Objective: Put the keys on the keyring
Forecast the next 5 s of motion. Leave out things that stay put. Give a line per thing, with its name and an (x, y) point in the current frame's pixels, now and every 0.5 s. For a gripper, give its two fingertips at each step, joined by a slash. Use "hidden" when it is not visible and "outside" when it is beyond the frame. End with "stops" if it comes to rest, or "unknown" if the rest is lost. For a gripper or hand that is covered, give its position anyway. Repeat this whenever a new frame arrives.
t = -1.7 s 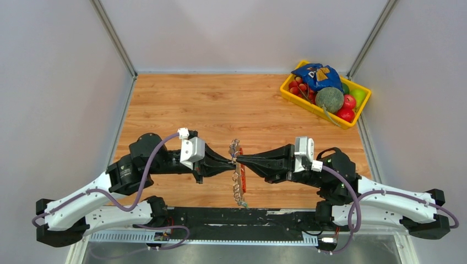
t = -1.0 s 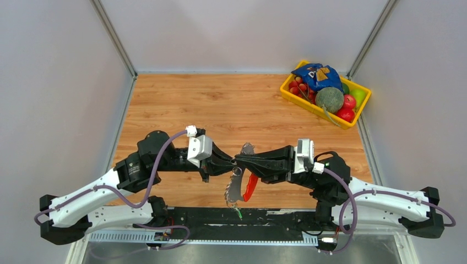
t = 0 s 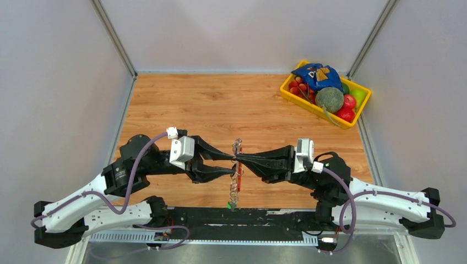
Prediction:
metal keyring holder with red handle and keys: (236, 174) (236, 174) (236, 173) (235, 177) (234, 181) (233, 184) (233, 184) (231, 184) (231, 183) (235, 179) (236, 175)
robot's left gripper: (235, 159)/(235, 170) (236, 165)/(236, 165) (236, 164)/(236, 164) (234, 169)/(234, 169) (232, 177)/(232, 177) (229, 179)/(229, 179) (228, 179)/(228, 179) (228, 179)/(228, 179) (225, 172)/(226, 178) (229, 165)/(230, 173) (234, 160)/(235, 168)
robot's right gripper: (236, 157)/(236, 157) (236, 157)/(236, 157) (237, 161)/(237, 161) (242, 168)/(244, 155) (239, 183)/(240, 169) (237, 182)/(238, 169) (229, 180)/(230, 171) (228, 177)/(228, 177) (231, 177)/(231, 177) (237, 169)/(237, 169) (240, 162)/(240, 162)

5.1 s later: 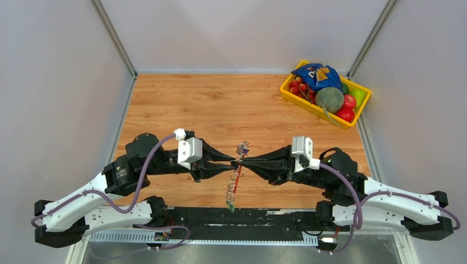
robot's left gripper: (235, 160)/(235, 166) (237, 164)/(237, 164) (239, 171)/(239, 171) (238, 173)/(238, 173) (237, 167)/(237, 175) (228, 160)/(228, 172) (233, 160)/(232, 172) (235, 164)/(235, 169) (237, 165)/(237, 170) (237, 167)/(237, 167) (233, 166)/(233, 166)
robot's right gripper: (240, 162)/(240, 162) (239, 162)/(239, 162) (236, 160)/(236, 160) (235, 161)/(235, 161) (238, 162)/(238, 162) (238, 163)/(238, 163) (236, 165)/(236, 165) (234, 166)/(234, 166) (234, 165)/(234, 165) (234, 165)/(234, 165) (246, 160)/(249, 147)

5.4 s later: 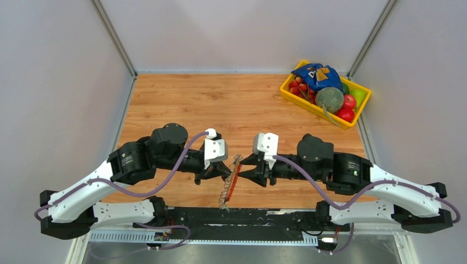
metal keyring holder with red handle and keys: (231, 182) (230, 184) (229, 185) (230, 186) (233, 182) (235, 179) (234, 178) (234, 167) (242, 168) (251, 158) (246, 161)
robot's left gripper: (230, 173)/(230, 173) (228, 177)/(228, 177) (228, 178)/(228, 178) (227, 179)/(227, 179) (222, 173)/(222, 179) (223, 165)/(224, 175) (230, 159)/(231, 169) (225, 153)/(228, 163) (208, 146)/(214, 159) (201, 142)/(211, 155) (195, 141)/(206, 153)
robot's right gripper: (238, 173)/(240, 163) (237, 181)/(237, 171) (231, 180)/(232, 172) (229, 177)/(229, 177) (230, 175)/(230, 175) (233, 167)/(233, 167) (233, 165)/(233, 165) (234, 157)/(234, 156) (241, 158)/(241, 158) (255, 150)/(255, 150) (251, 151)/(251, 151)

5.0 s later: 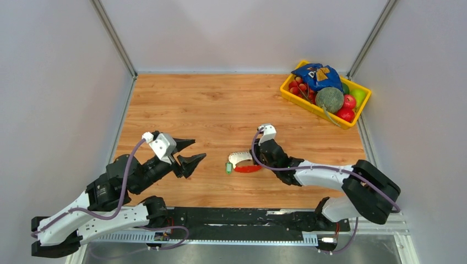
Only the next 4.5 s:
metal keyring holder with red handle and keys: (246, 161) (242, 153) stops
robot's left gripper: (195, 141)/(206, 153) (195, 141)/(206, 154) (195, 141)/(207, 155) (195, 141)/(207, 155) (192, 135)/(211, 150) (199, 131)/(220, 142) (198, 125)/(221, 133) (188, 123)/(211, 130) (184, 124)/(207, 131) (184, 125)/(208, 132)
robot's right gripper: (251, 150)/(251, 150) (243, 139)/(243, 139) (239, 134)/(249, 134) (245, 123)/(264, 122) (263, 126)/(285, 125) (271, 133)/(293, 133) (269, 130)/(291, 131) (271, 125)/(294, 127) stops

